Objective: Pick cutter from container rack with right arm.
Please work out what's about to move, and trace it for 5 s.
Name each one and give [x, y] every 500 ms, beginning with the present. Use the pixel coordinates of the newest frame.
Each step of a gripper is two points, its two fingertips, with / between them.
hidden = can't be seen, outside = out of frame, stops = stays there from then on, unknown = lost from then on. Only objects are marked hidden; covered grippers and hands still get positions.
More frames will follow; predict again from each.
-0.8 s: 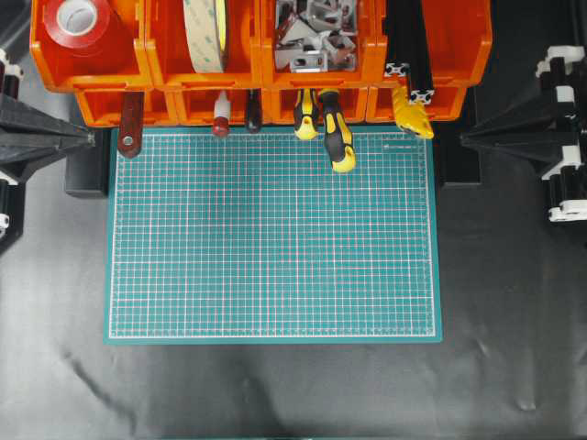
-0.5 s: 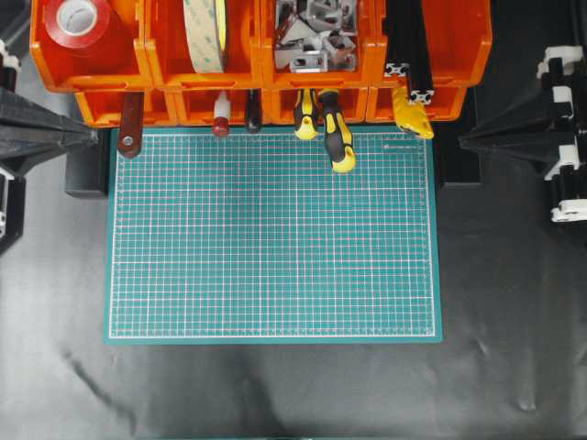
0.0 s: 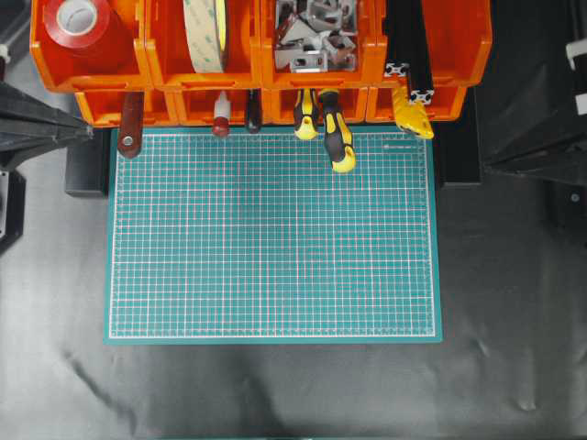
yellow utility cutter: [406, 102] [406, 102] [406, 102] [406, 102] [406, 102] [406, 103] [407, 105] [411, 117] [424, 166] [418, 235] [340, 297]
robot's left gripper: [95, 126]/[95, 133] [90, 141]/[89, 149] [79, 139]/[78, 147] [80, 142]/[79, 150] [80, 145]/[79, 152] [75, 145]/[74, 153] [66, 144]/[65, 151] [66, 143]/[65, 151] [62, 143]/[61, 150] [57, 141]/[55, 148] [57, 139]/[56, 146]
robot's right gripper: [501, 173]/[498, 159] [462, 170]/[462, 157] [455, 191]/[455, 180] [441, 213]/[441, 156] [412, 190]/[415, 131] [402, 168]/[405, 111] [402, 160]/[404, 130] [409, 174]/[413, 146] [413, 215]/[419, 184] [445, 315]/[447, 278] [338, 371]/[330, 342]

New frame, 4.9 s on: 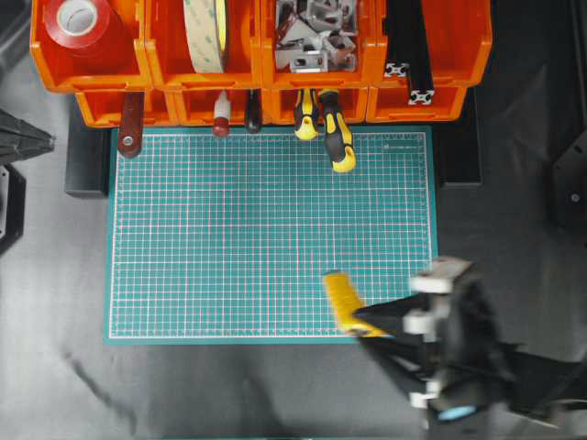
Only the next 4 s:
yellow utility cutter: [349, 305] [309, 270] [270, 235] [268, 226] [278, 228] [288, 230] stops
robot's left gripper: [57, 138]/[56, 145] [55, 127]/[54, 135] [57, 121]/[56, 128] [59, 124]/[58, 131] [57, 125]/[56, 133] [56, 128]/[55, 135] [57, 157]/[55, 164] [35, 149]/[34, 157] [19, 144]/[18, 151]
robot's right gripper: [363, 375]/[357, 344] [283, 321]/[272, 296] [270, 277]/[257, 256] [282, 284]/[268, 263] [306, 300]/[279, 257] [309, 325]/[285, 271] [337, 292]/[326, 217] [437, 255]/[426, 176] [467, 232]/[459, 157]

